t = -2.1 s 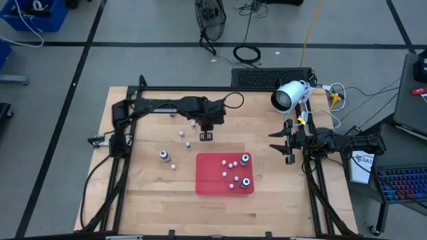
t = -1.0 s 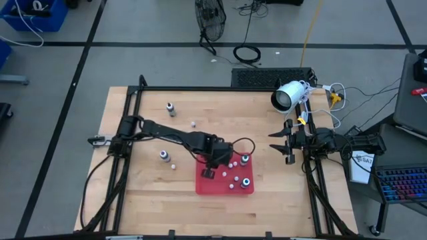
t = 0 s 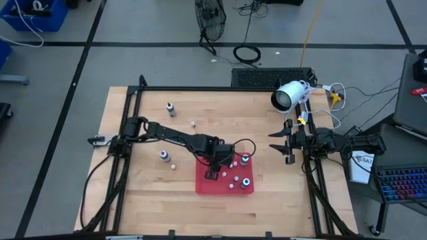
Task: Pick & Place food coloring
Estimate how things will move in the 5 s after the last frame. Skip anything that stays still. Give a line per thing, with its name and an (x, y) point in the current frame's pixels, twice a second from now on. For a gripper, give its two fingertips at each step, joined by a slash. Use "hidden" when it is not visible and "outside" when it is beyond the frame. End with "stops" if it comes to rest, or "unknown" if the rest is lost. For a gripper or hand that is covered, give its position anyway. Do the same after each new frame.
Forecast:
robot's left gripper: (222, 159)/(220, 166) (218, 141)/(217, 151) (194, 117)/(200, 124) (188, 118)/(193, 124) (189, 121)/(194, 127) (189, 121)/(194, 126) (192, 123)/(194, 125) (203, 135)/(203, 137) (209, 153)/(209, 156) (212, 156)/(212, 159) (215, 158)/(215, 161)

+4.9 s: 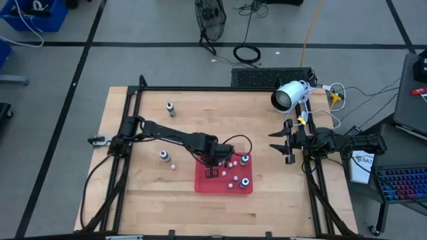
robot's left gripper: (215, 158)/(215, 160) (216, 159)/(216, 162) (215, 152)/(215, 161) (189, 130)/(193, 137) (179, 127)/(185, 135) (178, 128)/(185, 135) (178, 129)/(185, 136) (179, 132)/(184, 137) (179, 132)/(183, 136) (180, 130)/(181, 132) (188, 132)/(190, 134)

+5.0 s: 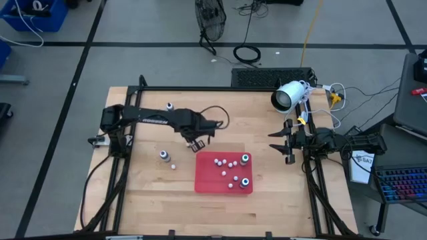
robot's left gripper: (188, 132)/(190, 134) (205, 148)/(206, 151) (216, 166)/(216, 169) (216, 166)/(217, 168) (216, 168)/(217, 171) (216, 161)/(217, 169) (190, 134)/(195, 142) (183, 137)/(188, 143) (186, 139)/(191, 144) stops

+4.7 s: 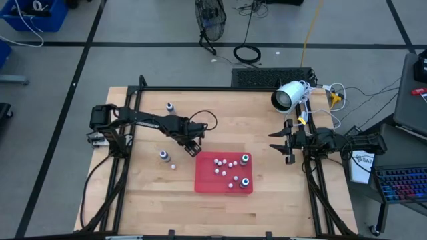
robot's left gripper: (186, 140)/(191, 146) (187, 142)/(190, 145) (191, 141)/(192, 143) (207, 157)/(208, 159) (212, 165)/(212, 168) (215, 165)/(215, 168) (214, 162)/(215, 171) (206, 159)/(208, 168) (188, 160)/(192, 168) (178, 158)/(182, 163) (172, 160)/(177, 165)

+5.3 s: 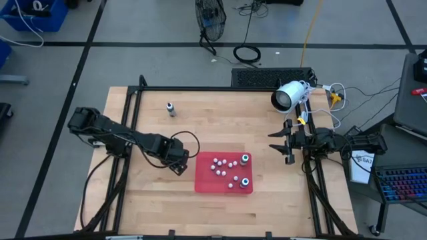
robot's left gripper: (172, 159)/(177, 164) (181, 158)/(185, 164) (161, 148)/(170, 154) (155, 151)/(166, 159) (159, 152)/(167, 158) (162, 151)/(167, 155) (192, 157)/(195, 164) (202, 175)/(203, 182) (205, 181)/(205, 188) (202, 180)/(202, 186) (206, 179)/(206, 193)

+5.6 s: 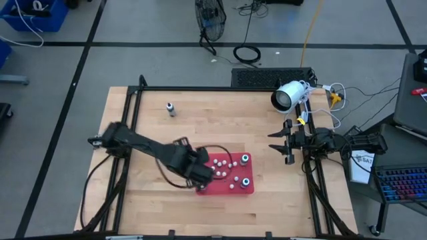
robot's left gripper: (190, 153)/(194, 165) (173, 158)/(179, 167) (171, 160)/(176, 168) (170, 161)/(175, 167) (172, 165)/(175, 169) (177, 164)/(178, 166) (198, 152)/(199, 154) (207, 161)/(207, 163) (209, 160)/(209, 162) (209, 161)/(210, 164) (208, 156)/(209, 166)

